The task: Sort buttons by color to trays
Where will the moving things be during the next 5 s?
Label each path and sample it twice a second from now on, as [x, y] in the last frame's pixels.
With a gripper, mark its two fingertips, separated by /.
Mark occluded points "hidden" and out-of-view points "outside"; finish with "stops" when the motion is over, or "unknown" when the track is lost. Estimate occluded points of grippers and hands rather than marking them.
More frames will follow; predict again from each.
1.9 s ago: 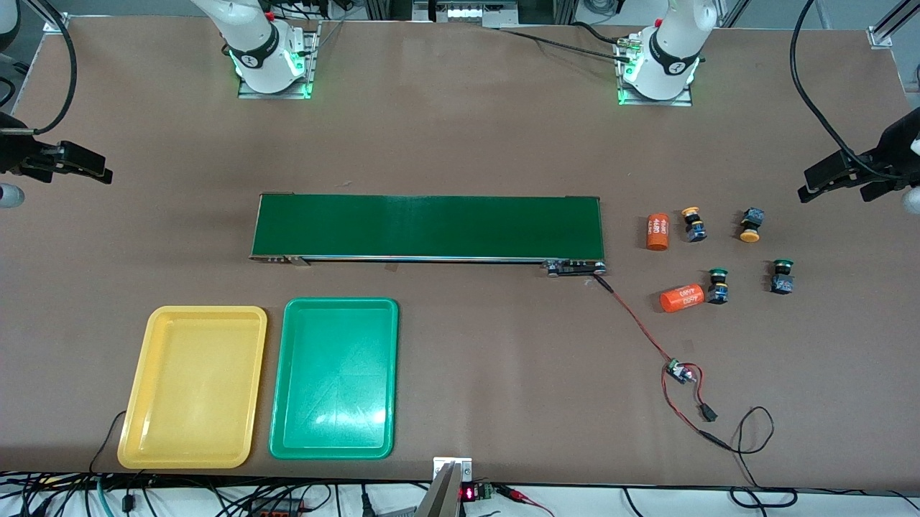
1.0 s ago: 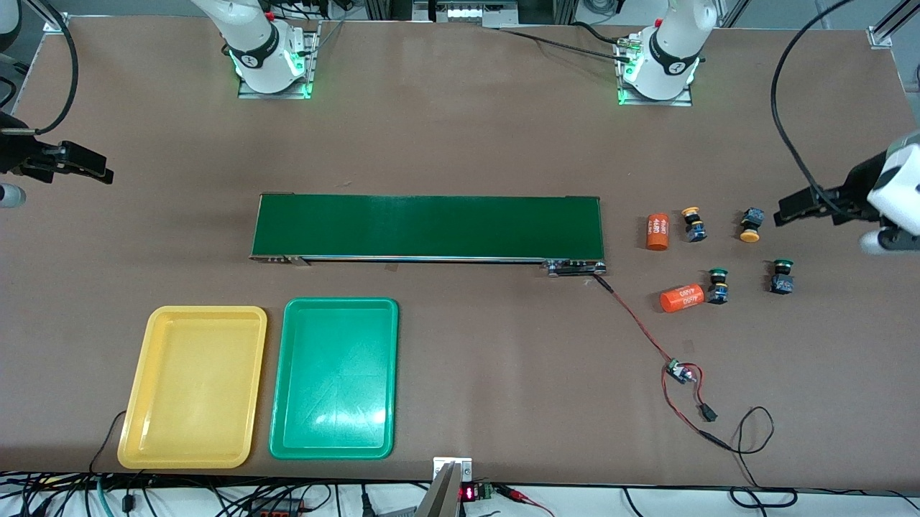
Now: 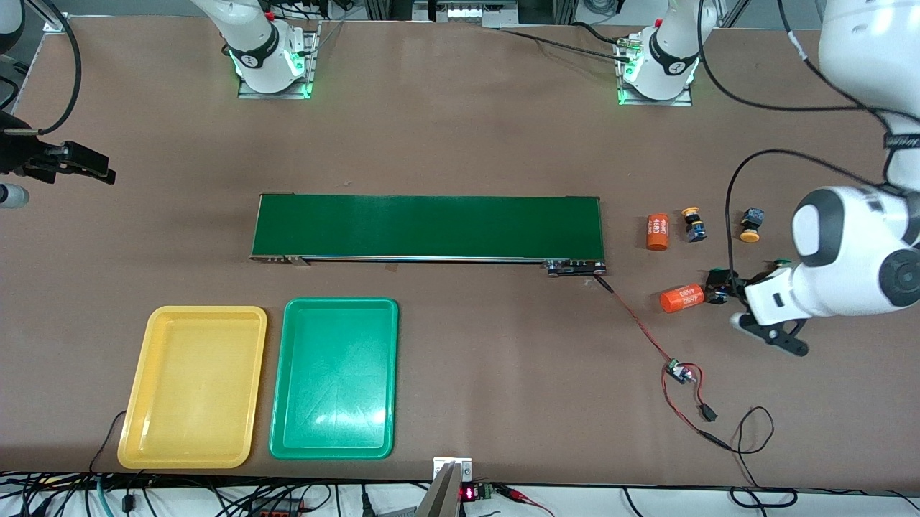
orange cylinder: [681, 297] [681, 297] [681, 297] [681, 297] [682, 303] [675, 299] [654, 276] hidden [590, 222] [573, 221] [563, 220]
robot's left gripper: [709, 288]/[747, 307] [687, 295]/[714, 327] [681, 294]/[699, 330] [675, 290]/[691, 325] [675, 293]/[685, 316] [672, 298]/[681, 318] [632, 253]/[645, 271] [599, 222]/[601, 243] [580, 212]/[579, 232] [567, 212]/[566, 234] [572, 213]/[571, 253]

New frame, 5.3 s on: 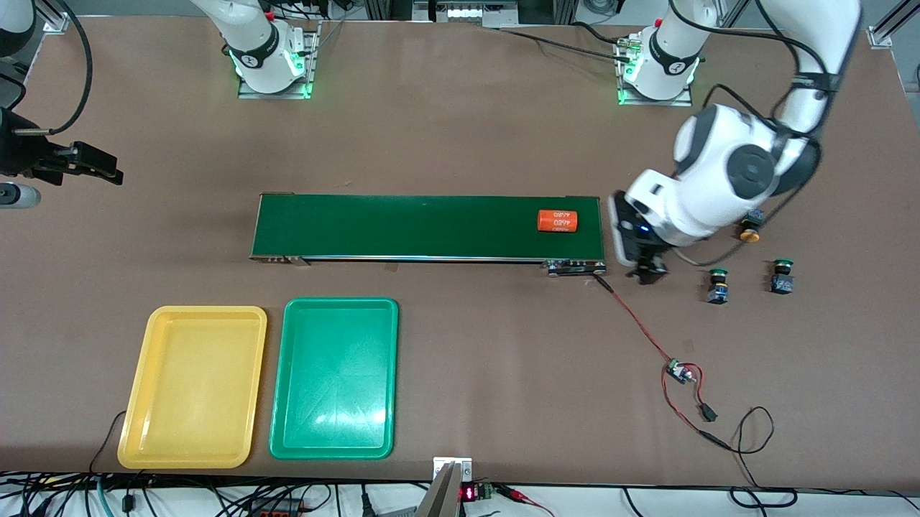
orange cylinder: [558, 220] [549, 220] [540, 220] [532, 220] [523, 220] [514, 220] [506, 220] [497, 220] [488, 220] [480, 220] [471, 220]
yellow push button: hidden hidden [693, 224] [693, 224] [693, 224] [693, 224] [695, 223] [668, 214] [612, 206] [573, 213] [567, 217]
robot's left gripper: [622, 234]/[631, 275] [693, 252]/[717, 286] [691, 241]/[726, 257] [697, 234]/[732, 239] [687, 229]/[721, 231] [682, 230]/[709, 232] [692, 229]/[704, 230] [671, 224]/[685, 227] [590, 207]/[604, 209] [566, 223]/[579, 225] [563, 228]/[576, 230]

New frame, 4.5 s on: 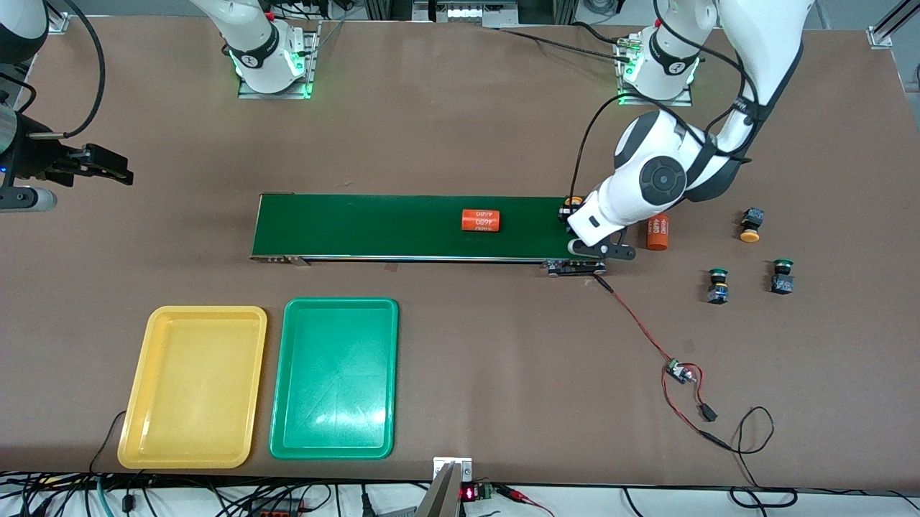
orange cylinder: [480, 220] [471, 220] [463, 220] [454, 220] [445, 220] [436, 220] [428, 220] [419, 220] [410, 220] [401, 220] [393, 220]
yellow push button: [574, 213] [567, 217] [561, 222] [553, 223] [545, 223] [536, 223] [527, 223] [518, 223] [510, 223] [501, 223] [493, 223]
yellow push button: [750, 225] [750, 225] [750, 225] [750, 225] [750, 225] [750, 225] [750, 225] [750, 225] [750, 226] [743, 230] [713, 242]
robot's left gripper: [566, 223]/[580, 225] [563, 228]/[576, 229] [557, 234]/[585, 237] [618, 249]/[659, 248] [727, 263]/[765, 256] [756, 237]/[791, 241] [746, 219]/[780, 228] [737, 218]/[770, 228] [744, 220]/[760, 226] [739, 221]/[753, 227] [704, 236]/[721, 243]
robot's right gripper: [73, 181]/[128, 180] [74, 181]/[129, 180] [74, 181]/[129, 180] [76, 183]/[131, 181] [105, 180]/[155, 177] [162, 157]/[211, 157] [231, 158]/[279, 160] [281, 165]/[326, 167] [323, 170]/[366, 172] [337, 188]/[379, 190] [340, 194]/[383, 195]

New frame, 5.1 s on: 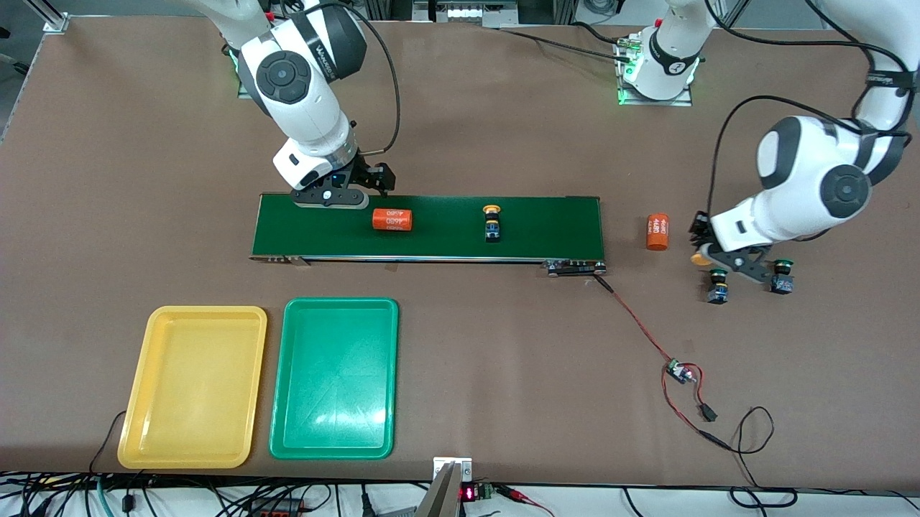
orange cylinder: [391, 220] [383, 220] [375, 219] [367, 219] [359, 218] [350, 218] [342, 218] [334, 218] [326, 218] [318, 218] [312, 218]
orange cylinder: [657, 231] hidden hidden hidden [657, 231] hidden hidden [657, 231] [657, 231] [656, 230] [639, 225]
yellow push button: [492, 223] [484, 223] [475, 223] [467, 223] [458, 223] [450, 223] [441, 223] [434, 223] [426, 223] [419, 223] [390, 226]
yellow push button: [701, 246] hidden hidden hidden hidden [551, 230] [546, 230] [538, 230] [530, 230] [522, 230] [513, 230]
robot's left gripper: [691, 238]/[708, 246] [615, 229]/[632, 236] [583, 229]/[600, 233] [552, 220]/[568, 222] [550, 225]/[573, 228] [566, 235]/[607, 238] [653, 248]/[692, 252] [661, 237]/[697, 246] [647, 230]/[680, 239] [648, 232]/[666, 237] [636, 225]/[654, 235]
robot's right gripper: [340, 194]/[383, 195] [340, 194]/[382, 196] [338, 195]/[381, 197] [343, 199]/[385, 200] [380, 207]/[423, 207] [394, 209]/[435, 211] [397, 218]/[438, 220] [400, 224]/[440, 227] [401, 229]/[440, 232] [407, 233]/[432, 234] [392, 241]/[406, 242]

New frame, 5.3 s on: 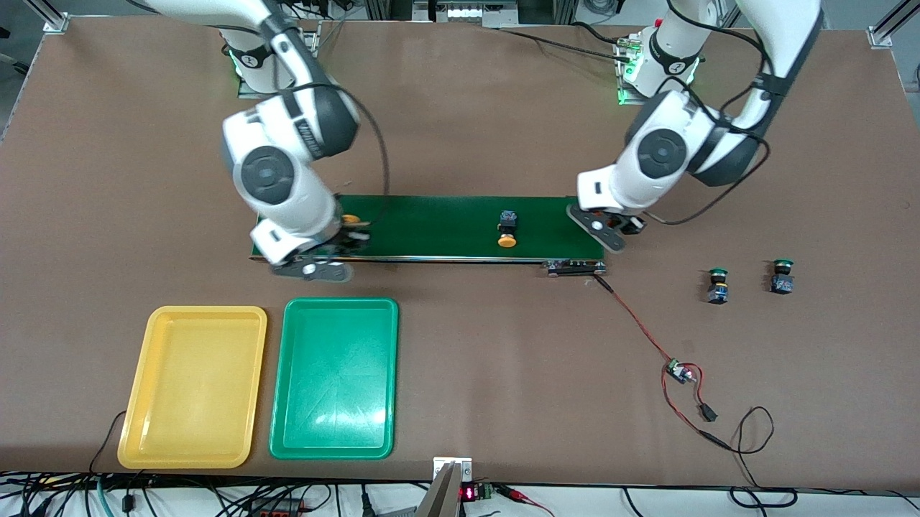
orange cylinder: hidden hidden hidden [279, 217] [271, 217] [258, 219] [245, 222] [230, 224] [216, 225] stops
orange cylinder: [611, 218] [596, 218] [581, 218] [566, 218] [555, 218] [546, 218] [538, 218] [529, 219] [521, 222] [513, 222] [505, 221]
yellow push button: [349, 233] [285, 263] [220, 293] [155, 323] [161, 346] [171, 353] [180, 357] stops
yellow push button: [507, 230] [499, 229] [490, 229] [482, 228] [474, 228] [465, 228] [456, 228] [448, 228] [439, 228] [430, 228] [422, 228]
robot's left gripper: [595, 213]/[611, 227] [580, 212]/[589, 230] [571, 209]/[575, 228] [564, 209]/[566, 229] [559, 202]/[563, 237] [599, 219]/[613, 256] [685, 249]/[715, 279] [691, 264]/[726, 278] [695, 275]/[731, 287] [696, 280]/[732, 292] [699, 280]/[718, 286]
robot's right gripper: [335, 249]/[351, 250] [225, 271]/[242, 273] [145, 292]/[163, 294] [143, 335]/[160, 336] [155, 356]/[171, 357] [178, 370]/[192, 370] [173, 371]/[200, 371] [171, 345]/[213, 345] [195, 303]/[238, 307] [267, 260]/[308, 266] [330, 230]/[371, 235]

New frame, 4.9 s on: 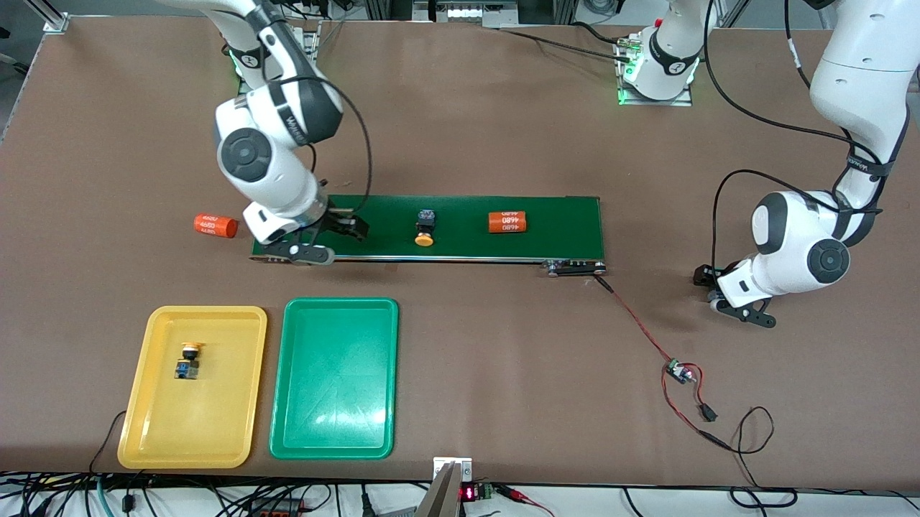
orange cylinder: [507, 221] [499, 221] [490, 221] [481, 221] [473, 221] [465, 222] [455, 223] [446, 223] [437, 223] [428, 223] [419, 223]
yellow push button: [424, 228] [416, 228] [408, 228] [399, 228] [392, 230] [364, 241] [281, 271] [220, 302] [215, 327] [210, 350] [210, 350]
green push button: [717, 286] hidden hidden hidden hidden hidden [544, 223] [535, 223] [526, 223] [517, 223] [508, 223]
robot's left gripper: [696, 282]/[722, 290] [703, 279]/[715, 283] [652, 246]/[666, 250] [570, 222]/[583, 224] [551, 221]/[564, 222] [546, 225]/[571, 227] [621, 244]/[661, 238] [720, 273]/[756, 265] [757, 272]/[792, 278] [772, 273]/[811, 283] [763, 274]/[796, 283]
robot's right gripper: [317, 232]/[358, 239] [366, 223]/[405, 226] [373, 223]/[411, 225] [374, 225]/[411, 227] [382, 230]/[406, 232] [368, 240]/[385, 241] [259, 279]/[279, 280] [204, 321]/[223, 320] [200, 349]/[218, 348] [195, 354]/[219, 353] [190, 353]/[231, 350]

